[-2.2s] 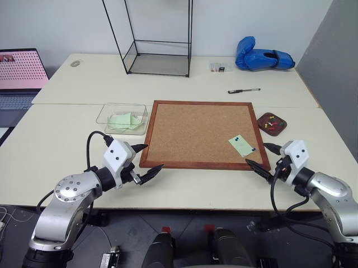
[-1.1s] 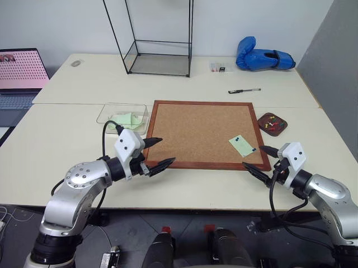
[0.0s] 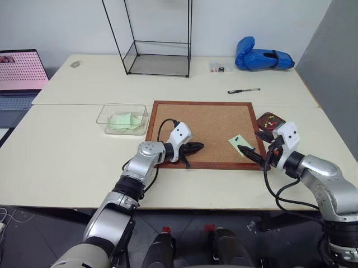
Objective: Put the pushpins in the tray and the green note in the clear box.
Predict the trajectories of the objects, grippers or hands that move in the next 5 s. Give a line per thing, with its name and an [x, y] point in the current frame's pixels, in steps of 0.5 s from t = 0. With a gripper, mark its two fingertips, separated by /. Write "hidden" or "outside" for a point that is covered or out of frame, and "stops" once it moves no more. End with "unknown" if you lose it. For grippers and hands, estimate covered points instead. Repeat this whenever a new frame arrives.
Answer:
blue pushpin: [237, 139] [237, 139] [237, 139] [236, 135] [240, 128] [255, 122] [272, 119] [271, 122] stops
right gripper: [255, 132]/[237, 145] [245, 131]/[233, 140] [238, 135]/[233, 138] [235, 133]/[234, 134] [239, 125]/[238, 127] [254, 120]/[253, 121] [271, 117]/[270, 119] [275, 117]/[271, 121] [278, 120]/[266, 130] [261, 142]/[252, 148] [254, 146]/[252, 148]

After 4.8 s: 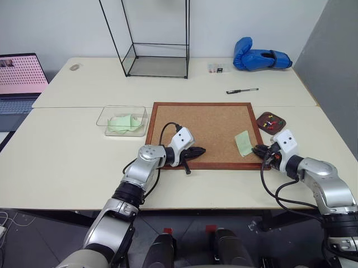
blue pushpin: [253, 150] [255, 146] [265, 134] [272, 125] [272, 124] [272, 125] [272, 125] [272, 125] [272, 125] [272, 125] hidden
clear pushpin: [244, 155] [244, 155] [244, 155] [244, 155] [244, 155] [244, 155] [244, 155] [244, 155] [244, 155] [243, 149] [241, 141]
right gripper: [255, 147]/[252, 149] [254, 145]/[253, 146] [264, 132]/[263, 134] [272, 123]/[271, 125] [275, 120]/[270, 123] [276, 119]/[264, 128] [261, 137]/[246, 151] [249, 145]/[238, 157] [245, 151]/[242, 156] [242, 148]/[241, 150] [247, 134]/[246, 137]

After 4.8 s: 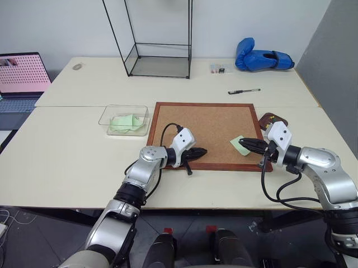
green paper note: [242, 145] [242, 145] [242, 145] [242, 145] [241, 145] [241, 145] [241, 145] [241, 145] [241, 145] [235, 137] [230, 128]
clear pushpin: [241, 141] hidden hidden hidden [270, 121] stops
left gripper: [207, 150]/[207, 152] [207, 150]/[207, 152] [207, 150]/[207, 151] [207, 150]/[207, 151] [206, 149]/[206, 151] [206, 149]/[206, 151] [206, 149]/[206, 151] [206, 149]/[206, 151] [206, 149]/[206, 151] [213, 138]/[214, 138] [222, 125]/[224, 123]
right gripper: [239, 140]/[238, 142] [259, 127]/[258, 129] [270, 119]/[269, 121] [275, 115]/[269, 120] [282, 119]/[265, 130] [270, 134]/[254, 151] [256, 138]/[247, 157] [248, 143]/[245, 155] [243, 151]/[243, 153] [238, 144]/[238, 145] [233, 135]/[233, 137]

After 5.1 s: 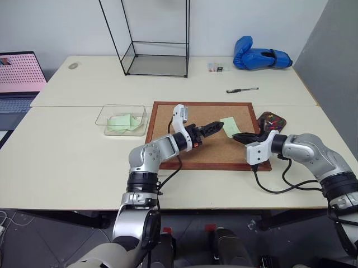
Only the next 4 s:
green paper note: [230, 127] [227, 128] [225, 127] [227, 127] [217, 120] [176, 109] [136, 107] [129, 110] [128, 112]
left gripper: [222, 125]/[224, 123] [229, 125]/[232, 122] [228, 126]/[229, 125] [227, 127]/[228, 126] [216, 120]/[217, 119] [175, 108]/[175, 109] [137, 105]/[137, 106] [129, 108]/[129, 109] [120, 109]/[126, 112]
right gripper: [232, 135]/[232, 137] [229, 135]/[229, 137] [227, 136]/[227, 138] [225, 137]/[225, 139] [229, 128]/[225, 144] [222, 118]/[212, 142] [213, 114]/[202, 138] [210, 118]/[200, 142] [208, 121]/[198, 145]

